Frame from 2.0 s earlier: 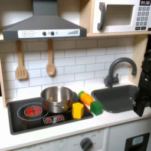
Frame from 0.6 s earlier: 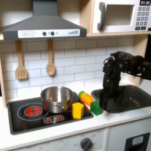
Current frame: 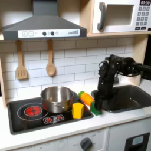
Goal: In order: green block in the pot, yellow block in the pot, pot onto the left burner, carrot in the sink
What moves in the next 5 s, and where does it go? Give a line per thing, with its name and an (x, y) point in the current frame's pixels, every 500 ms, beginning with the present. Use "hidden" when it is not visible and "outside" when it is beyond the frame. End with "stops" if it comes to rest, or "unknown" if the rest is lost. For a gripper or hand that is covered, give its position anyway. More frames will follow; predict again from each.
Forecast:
green block: (97, 108) (97, 108) (97, 108) (97, 108) (98, 108) (101, 107) (102, 100) (100, 92) (80, 91) (69, 91) (59, 91)
gripper: (104, 107) (101, 107) (97, 110) (94, 111) (94, 110) (100, 107) (105, 100) (98, 92) (78, 91) (63, 90) (56, 90)

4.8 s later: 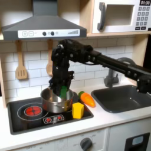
green block: (62, 91) (59, 91) (61, 91) (61, 97) (61, 102) (61, 104) stops
gripper: (59, 90) (57, 88) (59, 89) (59, 97) (59, 101) (60, 102) (64, 93) (68, 89) (76, 93) (80, 98) (82, 100)

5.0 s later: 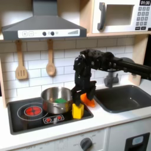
yellow block: (78, 110) (78, 110) (78, 110) (78, 110) (78, 110) (78, 110) (78, 110) (79, 110) (82, 109) (84, 100) (81, 89)
gripper: (82, 100) (81, 103) (78, 105) (77, 107) (77, 110) (76, 112) (76, 114) (77, 114) (80, 111) (82, 102) (80, 90)

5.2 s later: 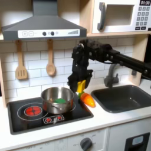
yellow block: (80, 85) (72, 89) (68, 91) (64, 93) (62, 94) (63, 95) (63, 95) (65, 95) (63, 97) (59, 99) (59, 99)
gripper: (77, 87) (68, 92) (64, 96) (61, 96) (60, 96) (60, 98) (59, 97) (63, 94) (65, 86) (67, 82) (71, 90)

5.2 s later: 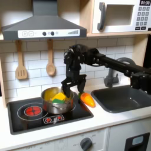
green block: (58, 105) (58, 105) (58, 105) (56, 105) (55, 106) (56, 109) (54, 110) (52, 111) (49, 112) (46, 112) (42, 112)
yellow block: (59, 99) (59, 99) (58, 99) (57, 99) (54, 100) (53, 102) (51, 103) (49, 104) (46, 105) (42, 105) (38, 105)
steel pot: (58, 100) (58, 100) (58, 100) (57, 100) (54, 102) (54, 104) (52, 105) (49, 106) (46, 107) (42, 107) (38, 107)
gripper: (72, 92) (72, 96) (70, 99) (67, 100) (67, 100) (68, 100) (67, 100) (64, 101) (59, 100) (55, 101) (51, 100)

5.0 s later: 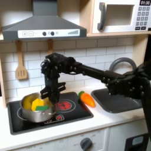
green block: (42, 112) (38, 112) (34, 112) (33, 112) (32, 111) (33, 111) (34, 111) stops
yellow block: (38, 105) (34, 105) (30, 105) (29, 105) (28, 105) (29, 104) (30, 104) (31, 104) stops
steel pot: (38, 107) (34, 107) (30, 107) (29, 107) (28, 107) (29, 106) (31, 106) (32, 106) stops
gripper: (51, 100) (47, 101) (43, 101) (42, 100) (42, 100) (49, 97) (53, 85) (65, 80) (75, 82) (83, 89) (87, 97)

